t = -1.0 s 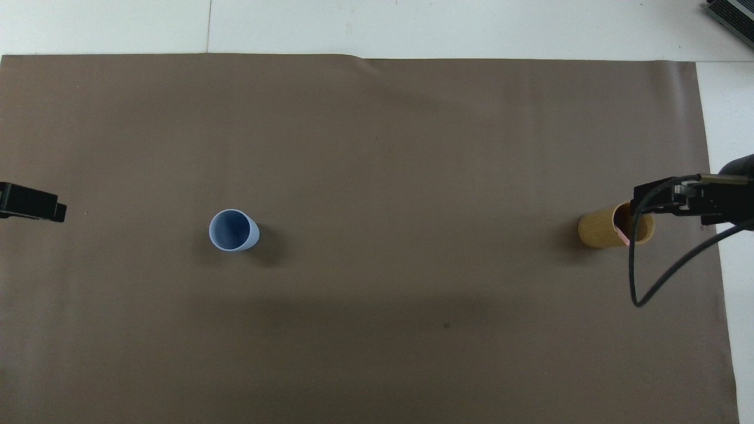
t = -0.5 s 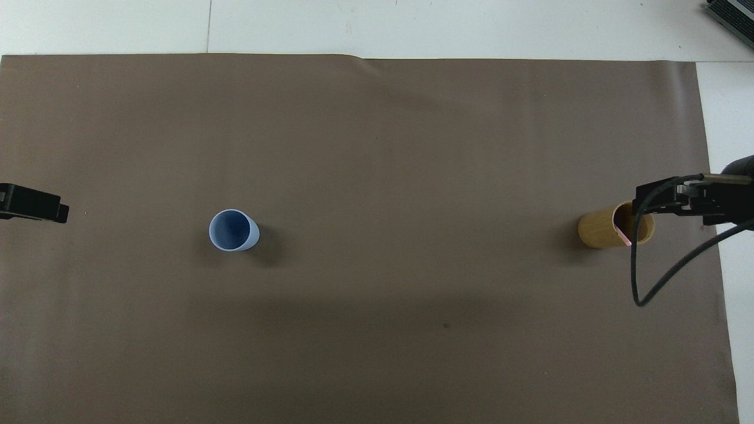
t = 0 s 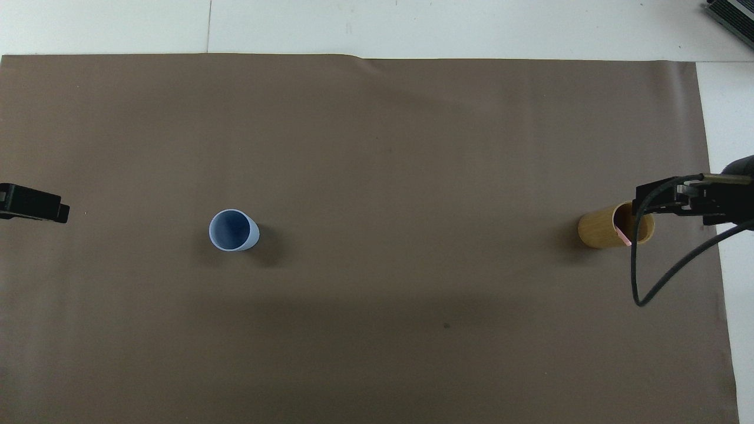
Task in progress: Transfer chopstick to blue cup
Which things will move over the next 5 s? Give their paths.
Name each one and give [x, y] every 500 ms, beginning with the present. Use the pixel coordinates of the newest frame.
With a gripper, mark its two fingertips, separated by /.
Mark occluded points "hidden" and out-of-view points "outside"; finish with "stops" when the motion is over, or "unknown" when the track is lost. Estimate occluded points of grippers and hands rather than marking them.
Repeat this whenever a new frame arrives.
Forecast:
blue cup: [234, 231] [234, 231] [234, 231] [234, 231] [234, 231] [234, 231] [236, 223] [278, 207] [378, 228] [413, 237] [431, 236]
pink chopstick: [619, 232] [619, 232] [619, 232] [619, 232] [619, 232] hidden [619, 232] [619, 232] [619, 232] [619, 232] [638, 226]
robot's left gripper: [60, 213]/outside [76, 212]/[5, 205] [94, 213]/[27, 207] [175, 208]/[121, 211] [216, 217]/[170, 220] [232, 225]/[193, 227] [217, 223]/[215, 223] [256, 205]/[254, 205] [362, 228]/[360, 228] [410, 243]/[408, 243] [414, 233]/[406, 233]
robot's right gripper: [713, 215]/[643, 206] [713, 217]/[643, 208] [710, 202]/[640, 194] [686, 207]/[622, 200] [676, 210]/[619, 218] [661, 219]/[613, 233] [663, 238]/[625, 252] [641, 235]/[623, 242] [644, 234]/[627, 241] [643, 234]/[638, 236] [685, 231]/[679, 233]

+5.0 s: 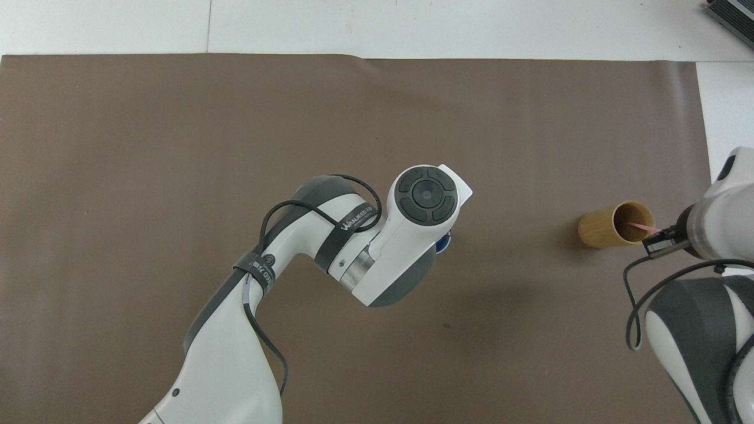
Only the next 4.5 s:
pink chopstick: [639, 226] [661, 231] [612, 224] [498, 233] [447, 242] [437, 244] [435, 252] [438, 258] stops
robot's left gripper: [414, 233]/[406, 233] [378, 183]/[331, 188] [274, 161]/[216, 167] [185, 165]/[123, 166] [106, 176]/[41, 172] [83, 202]/[12, 196] [94, 217]/[25, 212] [86, 220]/[17, 216] stops
robot's right gripper: [686, 231]/[680, 233] [716, 229]/[709, 231] [640, 227]/[634, 229] [524, 232]/[519, 231] [474, 250]/[468, 248] [463, 246]/[458, 245] [470, 247]/[441, 244] [521, 205]/[466, 197] [619, 188]/[557, 174] [669, 187]/[602, 176]

